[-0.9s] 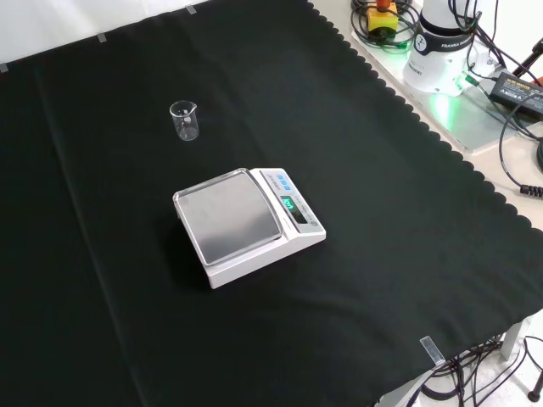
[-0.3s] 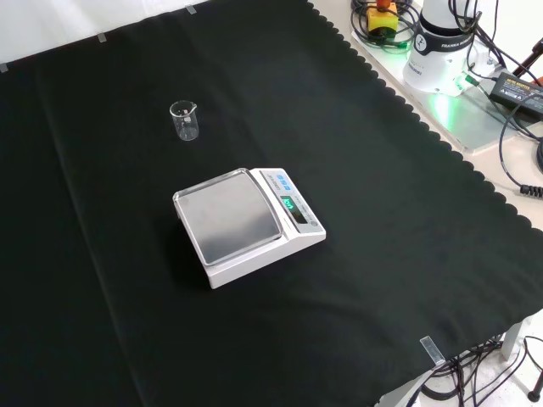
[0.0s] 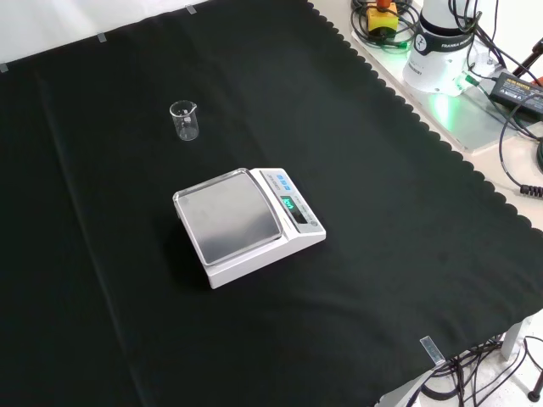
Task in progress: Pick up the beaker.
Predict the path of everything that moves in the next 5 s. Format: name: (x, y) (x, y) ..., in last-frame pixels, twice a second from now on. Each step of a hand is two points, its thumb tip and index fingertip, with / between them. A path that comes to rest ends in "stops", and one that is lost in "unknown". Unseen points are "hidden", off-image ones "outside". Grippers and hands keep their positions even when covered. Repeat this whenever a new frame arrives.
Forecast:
white five-fingered robot hand: outside outside (239, 18)/(165, 1) (215, 37)/(148, 23) (191, 56)/(131, 45) (185, 74)/(129, 65) (183, 91)/(131, 86) (192, 104)/(142, 100) (200, 116)/(152, 113) (204, 122)/(158, 118) (204, 119)/(164, 116)

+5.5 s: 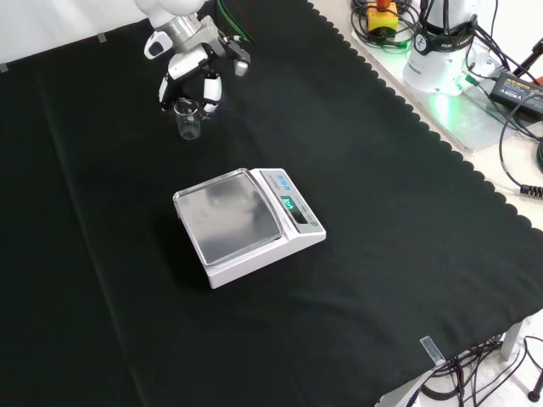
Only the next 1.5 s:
small clear glass beaker: (187, 119) (186, 109) (184, 99) (183, 92)
white five-fingered robot hand: (204, 117)/(170, 114) (202, 107)/(167, 104) (201, 96)/(165, 94) (199, 88)/(163, 86)

